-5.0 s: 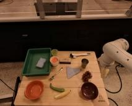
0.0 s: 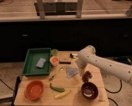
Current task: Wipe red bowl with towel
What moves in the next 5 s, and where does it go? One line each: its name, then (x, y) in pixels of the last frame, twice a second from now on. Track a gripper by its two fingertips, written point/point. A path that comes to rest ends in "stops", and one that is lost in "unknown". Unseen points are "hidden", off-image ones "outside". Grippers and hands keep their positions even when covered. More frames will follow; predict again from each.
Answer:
robot's right gripper: (80, 76)/(75, 63) (79, 76)/(74, 64) (79, 76)/(72, 65) (78, 76)/(72, 65) (78, 76)/(71, 65) (79, 76)/(71, 66) (79, 76)/(71, 66) stops

